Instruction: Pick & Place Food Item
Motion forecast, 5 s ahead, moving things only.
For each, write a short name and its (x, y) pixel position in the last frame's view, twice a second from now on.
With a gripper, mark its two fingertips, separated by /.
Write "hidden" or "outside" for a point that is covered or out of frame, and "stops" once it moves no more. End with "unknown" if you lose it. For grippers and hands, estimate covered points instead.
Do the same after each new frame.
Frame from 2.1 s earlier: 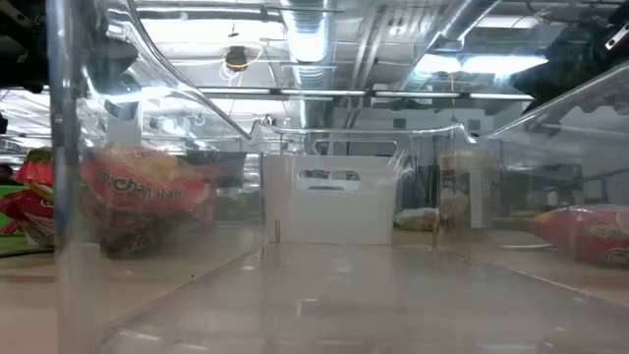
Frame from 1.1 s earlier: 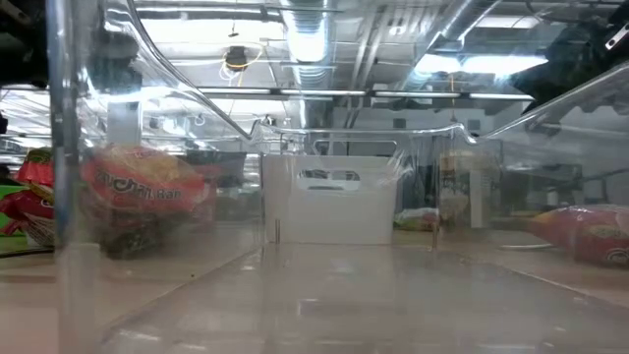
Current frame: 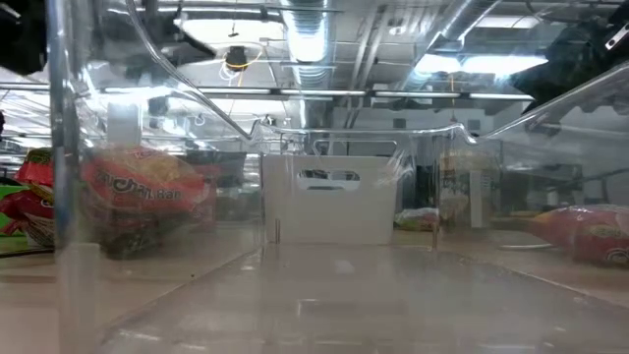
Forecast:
left gripper: (177, 65)/(215, 54) (167, 24)/(185, 23) outside outside outside outside (242, 63)/(254, 62) (225, 97)/(238, 98) (187, 135)/(207, 136) (169, 159)/(195, 160) (180, 171)/(192, 171)
right gripper: (510, 81)/(524, 112) (504, 76)/(522, 111) (509, 2)/(532, 82) (526, 0)/(550, 29) outside outside outside outside outside outside outside

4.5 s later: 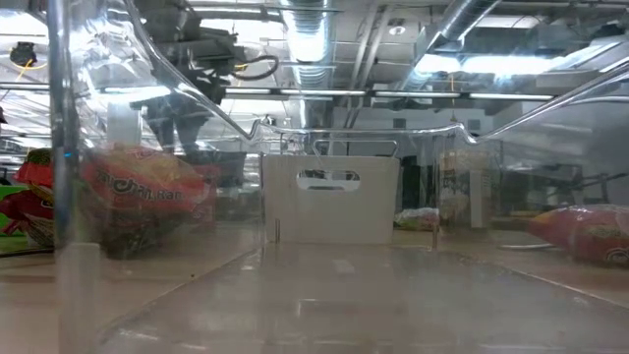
brown snack packet: hidden hidden (198, 161) (240, 134) (303, 124) (314, 158) (314, 163) (314, 165) hidden hidden hidden
left gripper: (169, 159)/(195, 160) (180, 171)/(192, 171) (188, 153)/(199, 153) (233, 122)/(244, 121) (297, 115)/(307, 111) (305, 149)/(315, 145) (305, 152)/(316, 148) (305, 152)/(316, 148) (301, 141)/(310, 136) (297, 128)/(303, 121) (293, 114)/(296, 106)

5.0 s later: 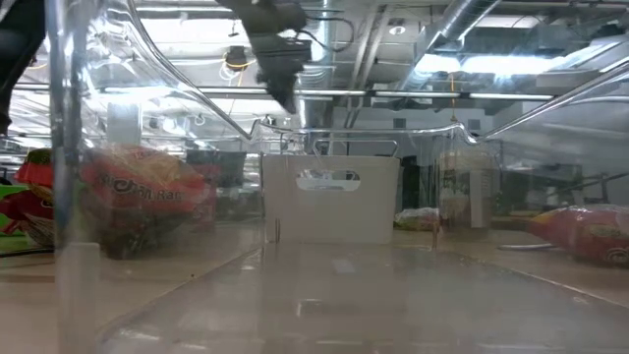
left gripper: (293, 114)/(296, 106) (222, 88)/(231, 85) (199, 45)/(239, 40) (211, 48)/(241, 57) (189, 63)/(227, 71) (176, 79)/(219, 93) (178, 126)/(219, 135) (183, 152)/(224, 157) (178, 154)/(223, 161) (166, 158)/(219, 165) (160, 176)/(217, 180)

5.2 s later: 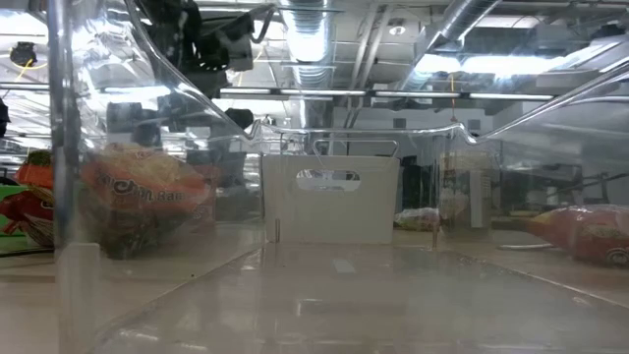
red snack packet: (197, 194) (197, 194) (197, 194) (212, 176) (229, 156) (247, 135) (275, 118) (315, 137) (332, 161) (333, 168) (332, 176)
left gripper: (157, 184)/(216, 187) (162, 185)/(215, 187) (177, 187)/(208, 187) (194, 170)/(219, 169) (212, 150)/(232, 147) (230, 130)/(247, 126) (262, 111)/(275, 107) (307, 127)/(318, 121) (323, 151)/(333, 146) (328, 161)/(338, 156) (327, 167)/(338, 163)

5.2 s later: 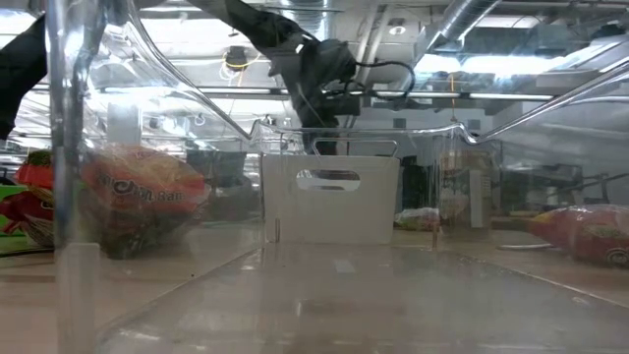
red snack packet: (332, 178) (338, 170) (344, 161) (348, 156) (342, 167) hidden hidden hidden hidden hidden hidden
left gripper: (327, 169)/(338, 165) (332, 159)/(342, 155) (336, 149)/(347, 144) (339, 144)/(349, 139) (335, 158)/(345, 154) (331, 173)/(342, 169) (330, 182)/(340, 178) (330, 187)/(340, 183) (330, 188)/(340, 184) (328, 179)/(339, 175) (315, 182)/(329, 177)

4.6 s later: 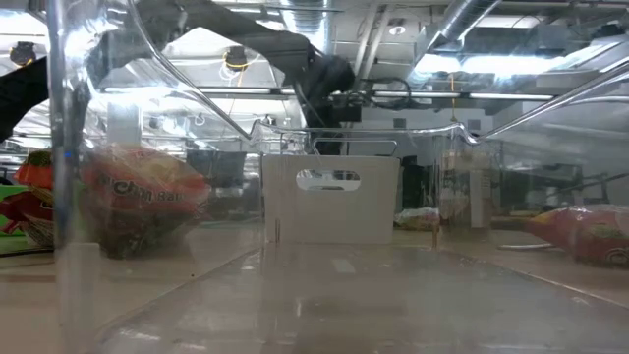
left gripper: (327, 177)/(339, 173) (312, 183)/(327, 178) (309, 184)/(324, 179) (310, 184)/(325, 179) (310, 178)/(325, 173) (304, 101)/(314, 98) outside outside outside outside outside
right gripper: outside outside outside outside outside outside outside (344, 101)/(388, 100) (305, 162)/(329, 163) (310, 174)/(344, 177) (324, 181)/(362, 185)

